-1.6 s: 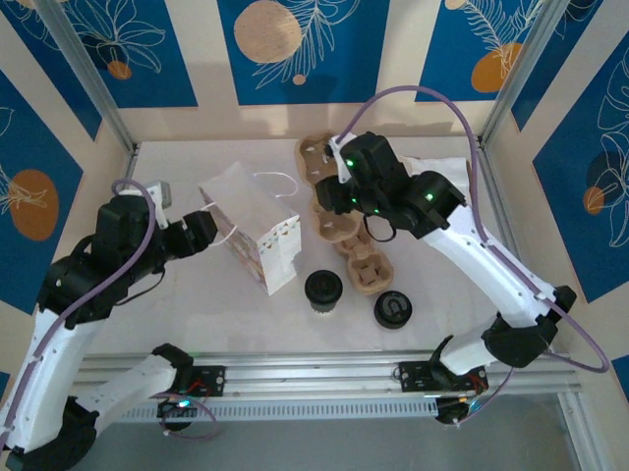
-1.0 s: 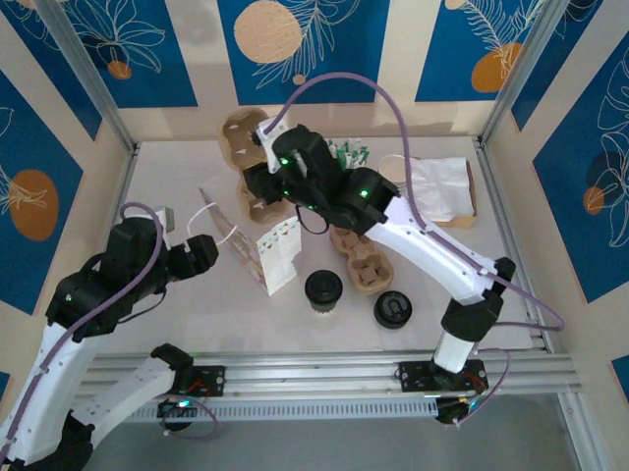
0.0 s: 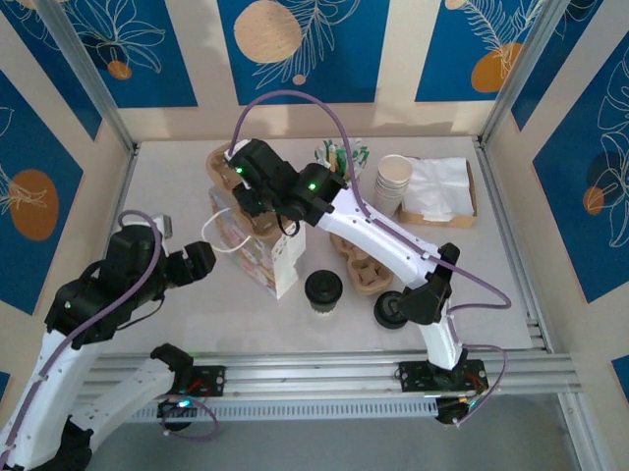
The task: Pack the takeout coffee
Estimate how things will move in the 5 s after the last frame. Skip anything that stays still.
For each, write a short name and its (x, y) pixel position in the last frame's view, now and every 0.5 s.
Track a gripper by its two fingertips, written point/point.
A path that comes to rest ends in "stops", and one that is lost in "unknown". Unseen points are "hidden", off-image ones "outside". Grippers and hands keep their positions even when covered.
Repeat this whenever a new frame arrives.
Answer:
brown pulp cup carrier: (245, 192) (240, 189) (238, 188) (243, 195) (246, 201) (250, 206) (253, 210) (255, 217) stops
robot's left gripper: (178, 260)/(209, 250) (178, 262)/(209, 252) (172, 260)/(201, 250) (163, 250)/(194, 240) (165, 230)/(197, 217) (173, 214)/(200, 199) (176, 209)/(201, 194) (181, 211)/(206, 198) stops
robot's right gripper: (243, 193)/(255, 184) (238, 186)/(250, 178) (237, 191)/(247, 182) (240, 197)/(249, 188) (244, 203)/(253, 194) (245, 207)/(254, 198) (249, 212)/(258, 202) (250, 218)/(258, 210) stops

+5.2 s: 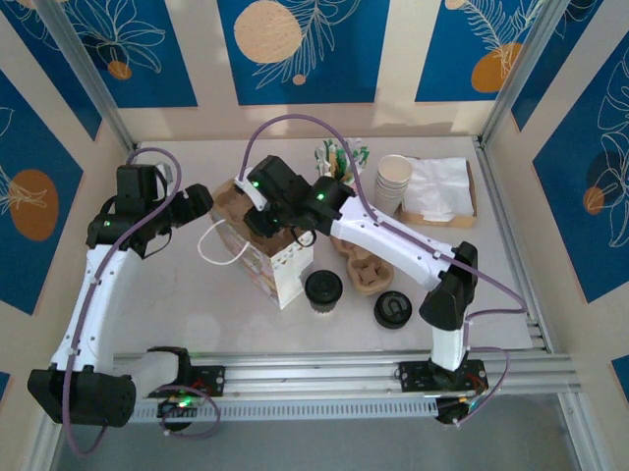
brown pulp cup carrier: (257, 220) (257, 223) (258, 226) (257, 230) (259, 235) (260, 239) (261, 242) (263, 246) (265, 249) stops
robot's left gripper: (178, 212)/(205, 198) (179, 212)/(205, 198) (179, 213)/(204, 199) (179, 214)/(204, 199) (182, 216)/(206, 200) (183, 215)/(206, 200) (182, 216)/(205, 201) (176, 226)/(200, 211) (172, 244)/(196, 229) (168, 260)/(193, 245) (167, 266)/(193, 250)
robot's right gripper: (252, 221)/(260, 213) (253, 225)/(261, 217) (255, 229)/(263, 221) (254, 234)/(262, 226) (258, 240)/(266, 232) (259, 243)/(267, 235) (260, 246)/(268, 239) (262, 253)/(270, 246) (263, 258)/(272, 251) (263, 261)/(273, 252) (253, 254)/(271, 241)

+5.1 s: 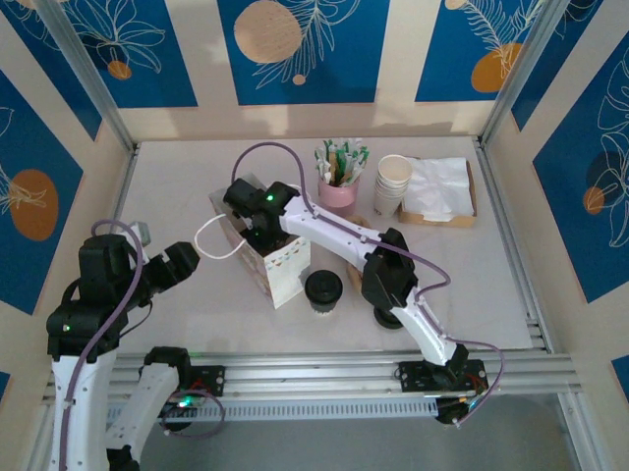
robot's left gripper: (167, 266)/(193, 250) (168, 266)/(193, 250) (170, 269)/(195, 253) (172, 265)/(196, 249) (174, 264)/(197, 248) (174, 265)/(197, 248) (174, 265)/(197, 248) (173, 263)/(197, 247) (173, 263)/(197, 247) (169, 251)/(195, 237) (166, 198)/(192, 183)
robot's right gripper: (253, 252)/(272, 239) (245, 223)/(270, 207) (255, 211)/(282, 197) (310, 266)/(340, 243) (323, 291)/(359, 280) (312, 293)/(345, 283) (310, 289)/(342, 280) (310, 288)/(340, 279) (310, 288)/(340, 280) (311, 286)/(338, 279) (323, 287)/(350, 279)

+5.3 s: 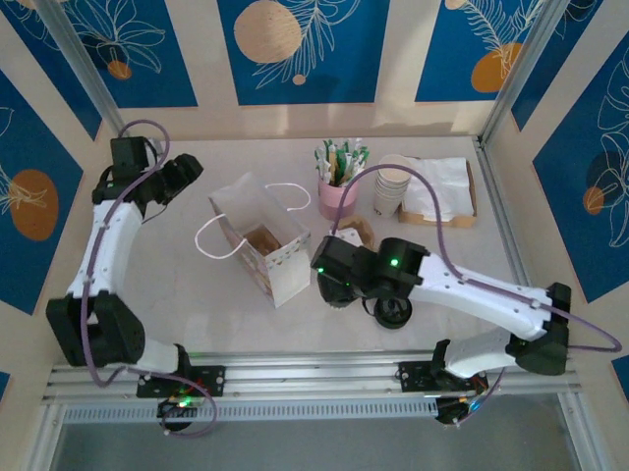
brown pulp cup carrier: (265, 250) (266, 251) (267, 252) (275, 262) (282, 271) (287, 279) (289, 283) stops
patterned paper bag: (260, 240) (262, 241) (263, 241) (272, 251) (281, 260) (285, 270) (286, 277) stops
coffee cup with black lid: (337, 285) (334, 261) (330, 238) (312, 237) (293, 236) (287, 249) (289, 265) (290, 271) (290, 274) (291, 276) (293, 279)
robot's left gripper: (180, 185)/(197, 169) (216, 212)/(230, 197) (240, 217)/(252, 204) (258, 224)/(271, 213) (263, 237)/(278, 227) (252, 250)/(268, 239) (236, 251)/(257, 240) (211, 248)/(238, 237) (200, 243)/(232, 234) (192, 235)/(225, 226) (202, 231)/(233, 226)
robot's right gripper: (330, 283)/(357, 274) (332, 261)/(361, 252) (330, 242)/(357, 230) (304, 221)/(332, 206) (288, 228)/(315, 211) (278, 251)/(300, 232) (280, 264)/(301, 245) (281, 271)/(301, 252) (279, 276)/(299, 257) (282, 281)/(299, 262) (285, 285)/(301, 265)

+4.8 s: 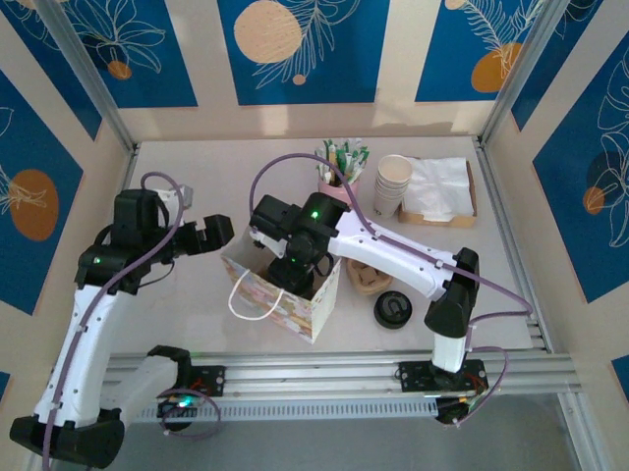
coffee cup with black lid: (292, 278) (294, 280) (296, 282) (298, 284) (299, 287) (300, 289) (303, 292) (305, 294) stops
robot's left gripper: (199, 233)/(230, 226) (207, 235)/(236, 233) (210, 242)/(238, 241) (207, 247)/(236, 245) (206, 247)/(236, 245) (207, 248)/(236, 246) (207, 251)/(235, 249) stops
robot's right gripper: (284, 283)/(300, 264) (287, 286)/(302, 266) (292, 290)/(306, 270) (295, 293)/(309, 273) (296, 295)/(310, 275) (295, 298)/(309, 278) (297, 303)/(310, 283) (297, 305)/(311, 285) stops

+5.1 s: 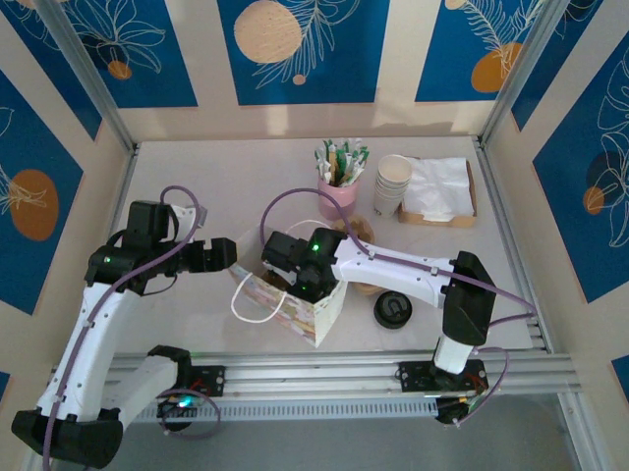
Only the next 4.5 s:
robot's left gripper: (206, 254)/(235, 252) (206, 254)/(235, 252) (206, 254)/(235, 252) (206, 254)/(235, 251) (205, 254)/(234, 251) (205, 254)/(234, 251) (205, 250)/(234, 246) (203, 242)/(232, 237) (186, 236)/(218, 231) (183, 246)/(215, 239)
robot's right gripper: (298, 308)/(313, 288) (298, 309)/(314, 287) (298, 309)/(316, 286) (294, 305)/(314, 280) (290, 301)/(312, 273) (287, 292)/(311, 263) (287, 282)/(312, 254) (293, 271)/(316, 248) (312, 235)/(338, 215) (366, 165)/(388, 166)

